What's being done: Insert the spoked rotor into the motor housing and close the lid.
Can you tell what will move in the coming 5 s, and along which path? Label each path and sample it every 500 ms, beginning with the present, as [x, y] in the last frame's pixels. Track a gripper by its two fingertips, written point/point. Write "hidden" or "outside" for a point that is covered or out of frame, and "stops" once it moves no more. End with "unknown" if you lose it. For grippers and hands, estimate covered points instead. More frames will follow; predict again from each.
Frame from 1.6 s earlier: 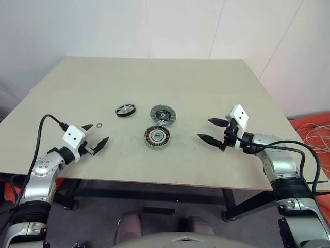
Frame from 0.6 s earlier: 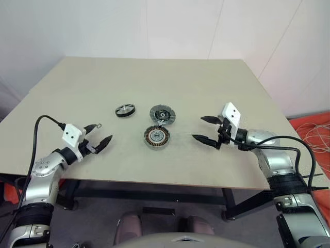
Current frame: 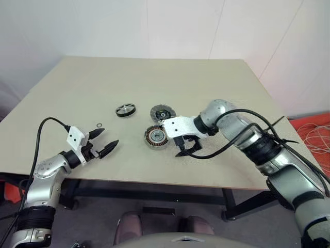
motor housing with copper coils: [157, 137] [157, 138] [157, 138] [156, 139] [155, 141] [154, 143] [155, 144] stops
round motor lid with circuit board: [163, 115] [163, 116] [163, 117] [163, 118] [162, 120] [158, 121] [159, 121] [159, 121] [160, 121] stops
left gripper: [105, 129]/[119, 139] [106, 128]/[120, 139] [107, 128]/[122, 139] [108, 127]/[123, 139] [110, 127]/[125, 139] [108, 125]/[123, 136] [96, 119]/[114, 124] [84, 118]/[102, 116] [89, 121]/[106, 119] [94, 124]/[109, 123] [102, 124]/[109, 124]
right gripper: [171, 132]/[175, 156] [167, 131]/[172, 154] [163, 130]/[170, 151] [159, 129]/[168, 150] [158, 131]/[167, 151] [157, 130]/[167, 152] [168, 117]/[173, 143] [199, 110]/[191, 129] stops

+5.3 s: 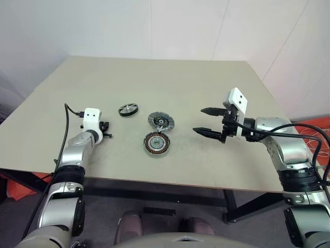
small metal washer: hidden hidden [143, 141] [153, 141] [159, 141] [159, 142] [158, 143] [157, 143] stops
left gripper: [105, 123]/[108, 123] [114, 121]/[116, 123] [136, 133]/[138, 137] [152, 136]/[152, 140] [160, 138]/[159, 141] [161, 139]/[160, 143] [160, 132]/[159, 145] [144, 125]/[147, 143] [115, 121]/[125, 136] stops
right gripper: [200, 110]/[192, 129] [201, 110]/[193, 129] [201, 110]/[193, 129] [201, 110]/[193, 129] [201, 111]/[192, 129] [202, 111]/[192, 129] [202, 111]/[192, 129] [194, 118]/[185, 136] [180, 126]/[174, 144] [165, 133]/[162, 140] [156, 138]/[155, 141]

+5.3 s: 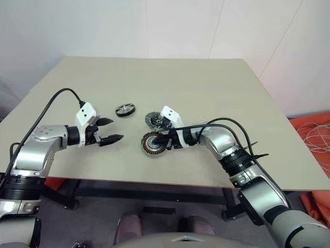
small metal washer: [154, 142] hidden hidden hidden [154, 142] [155, 142] [156, 143] [157, 143] [159, 143] stops
spoked rotor: [125, 110] [125, 110] [125, 110] [125, 110] [125, 110] [126, 110] [128, 110] [129, 109] [132, 109] stops
motor housing with copper coils: [154, 144] [154, 144] [154, 144] [154, 144] [154, 144] [155, 144] [156, 144] [157, 144] [159, 144] stops
round motor lid with circuit board: [158, 121] [158, 121] [158, 121] [158, 121] [158, 121] [159, 121] [161, 121] [162, 121] [164, 121] stops
left gripper: [114, 121]/[124, 136] [115, 121]/[125, 136] [116, 121]/[126, 136] [117, 121]/[127, 136] [117, 121]/[127, 136] [117, 119]/[127, 129] [117, 114]/[126, 114] [126, 107]/[126, 114] [127, 103]/[126, 115] [126, 105]/[126, 114] [124, 107]/[125, 113]
right gripper: [153, 141]/[152, 143] [151, 141]/[150, 143] [150, 141]/[149, 144] [151, 140]/[150, 143] [153, 139]/[152, 142] [162, 136]/[160, 143] [183, 126]/[180, 144] [191, 126]/[188, 146] [194, 128]/[191, 148] stops

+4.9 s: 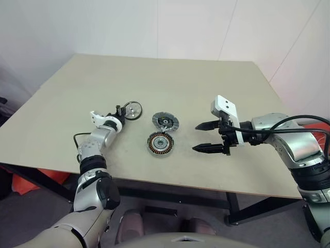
spoked rotor: [133, 111] [133, 111] [132, 111] [133, 110] [134, 109] [134, 109] [134, 108] [129, 108] [125, 113] [137, 131] [156, 134]
left gripper: [124, 107]/[125, 113] [124, 104]/[124, 111] [125, 104]/[124, 119] [128, 106]/[128, 121] [132, 104]/[131, 118] [134, 104]/[134, 115] [132, 106]/[133, 111] [125, 108]/[126, 111] [119, 114]/[120, 117] [130, 133]/[130, 137] [150, 134]/[149, 139]
right gripper: [195, 128]/[192, 148] [195, 128]/[192, 148] [196, 131]/[193, 151] [197, 127]/[193, 148] [197, 127]/[193, 147] [197, 127]/[193, 147] [198, 124]/[194, 144] [201, 122]/[195, 141] [203, 121]/[196, 139] stops

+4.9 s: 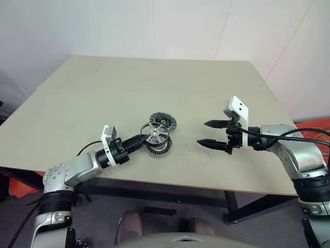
spoked rotor: [155, 134] [160, 134] [160, 136] [159, 138] [159, 140] [159, 143] [157, 143] [156, 143] stops
left gripper: [149, 134]/[148, 139] [155, 133]/[153, 139] [155, 134]/[153, 140] [153, 137]/[152, 143] [154, 134]/[152, 144] [150, 129]/[149, 143] [132, 131]/[133, 136] [108, 125]/[120, 133] [109, 122]/[122, 134] [113, 122]/[124, 135] [116, 122]/[127, 136]
right gripper: [204, 123]/[196, 141] [204, 123]/[197, 141] [204, 123]/[197, 141] [204, 123]/[197, 141] [204, 123]/[196, 141] [202, 125]/[195, 142] [193, 124]/[186, 140] [169, 133]/[167, 138] [156, 138]/[155, 140] [158, 134]/[157, 137] [172, 125]/[169, 135]

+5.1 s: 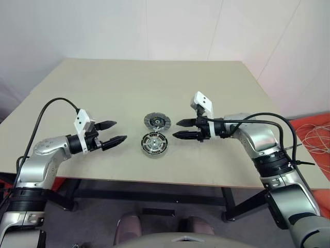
spoked rotor: [154, 143] [154, 143] [154, 143] [152, 143] [151, 143] [153, 144] [151, 142] [156, 137] [159, 135] [150, 134] [150, 135]
motor housing with copper coils: [154, 145] [154, 145] [154, 145] [152, 144] [151, 144] [153, 145] [151, 144] [156, 138] [159, 137] [150, 136] [150, 137]
round motor lid with circuit board: [157, 122] [157, 122] [157, 121] [155, 121] [154, 121] [158, 122] [160, 122] [173, 118] hidden hidden hidden
left gripper: [117, 122]/[127, 136] [116, 125]/[127, 139] [115, 123]/[126, 137] [115, 122]/[126, 136] [115, 122]/[126, 136] [115, 121]/[126, 136] [115, 121]/[127, 136] [114, 117]/[126, 131] [113, 118]/[124, 132] [111, 119]/[122, 131] [110, 119]/[122, 132]
right gripper: [176, 123]/[172, 135] [173, 137]/[176, 158] [159, 139]/[168, 153] [162, 140]/[170, 152] [161, 142]/[169, 153] [163, 138]/[171, 151] [159, 135]/[168, 149] [154, 128]/[166, 145] [152, 130]/[162, 146] [147, 139]/[146, 143] [147, 139]/[146, 144]

